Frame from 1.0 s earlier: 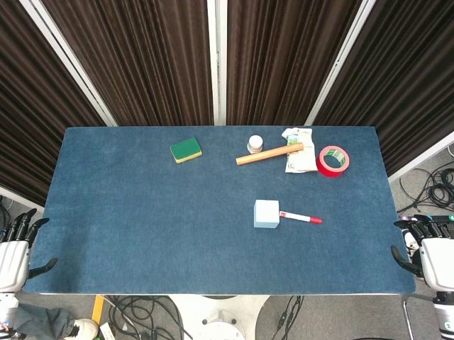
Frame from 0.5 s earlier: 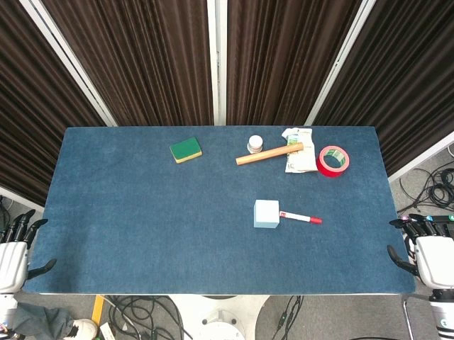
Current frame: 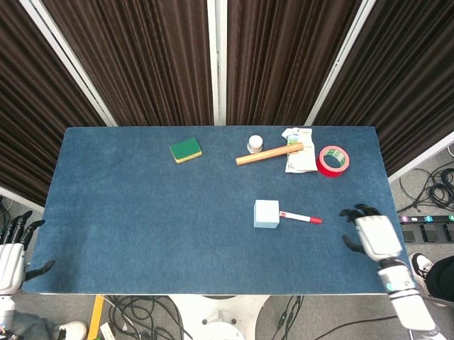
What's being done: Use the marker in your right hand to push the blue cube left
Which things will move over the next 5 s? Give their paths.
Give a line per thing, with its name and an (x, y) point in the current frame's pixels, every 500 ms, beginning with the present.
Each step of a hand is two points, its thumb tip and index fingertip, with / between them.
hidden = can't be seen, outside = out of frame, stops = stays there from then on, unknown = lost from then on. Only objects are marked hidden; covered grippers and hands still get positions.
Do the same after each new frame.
light blue cube: (267, 214) (267, 214) (267, 214) (267, 214) (267, 214) (267, 214) (267, 214) (255, 215) (231, 218) (232, 218) (203, 219)
red and white marker: (301, 217) (301, 217) (301, 217) (301, 217) (301, 217) (301, 216) (302, 215) (290, 218) (266, 219) (267, 219) (238, 217)
left robot hand: (54, 261)/(44, 222) (48, 264)/(38, 225) (49, 264)/(39, 225) (49, 264)/(38, 225) (48, 265)/(38, 225) (49, 264)/(38, 225) (51, 263)/(41, 225) (50, 265)/(40, 225) (48, 265)/(37, 226) (49, 264)/(38, 225) (45, 266)/(34, 226)
right robot hand: (344, 236)/(340, 214) (311, 223)/(304, 206) (307, 222)/(302, 209) (304, 221)/(301, 212) (304, 220)/(300, 212) (306, 220)/(303, 212) (307, 220)/(303, 211) (294, 221)/(287, 211) (271, 222)/(263, 212) (271, 222)/(263, 212) (243, 220)/(234, 211)

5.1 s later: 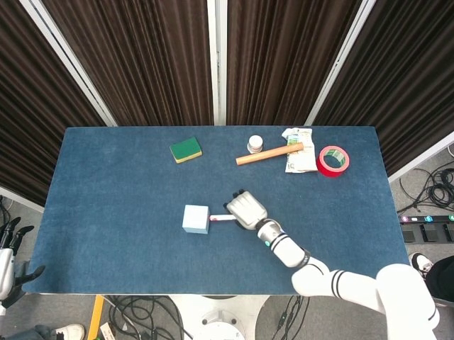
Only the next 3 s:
light blue cube: (196, 220) (190, 220) (186, 221) (173, 222) stops
red and white marker: (232, 217) (236, 217) (220, 221) (217, 221) (263, 216) (281, 217) (285, 217)
left robot hand: (44, 266)/(33, 227) (47, 266)/(37, 225) (46, 267)/(35, 227) (44, 267)/(33, 228) (48, 265)/(38, 225) (49, 264)/(39, 225) (55, 260)/(46, 221)
right robot hand: (236, 220)/(227, 210) (241, 220)/(233, 211) (226, 223)/(217, 214) (223, 223)/(214, 214) (270, 218)/(261, 208) (293, 216)/(283, 203) (349, 221)/(346, 190)

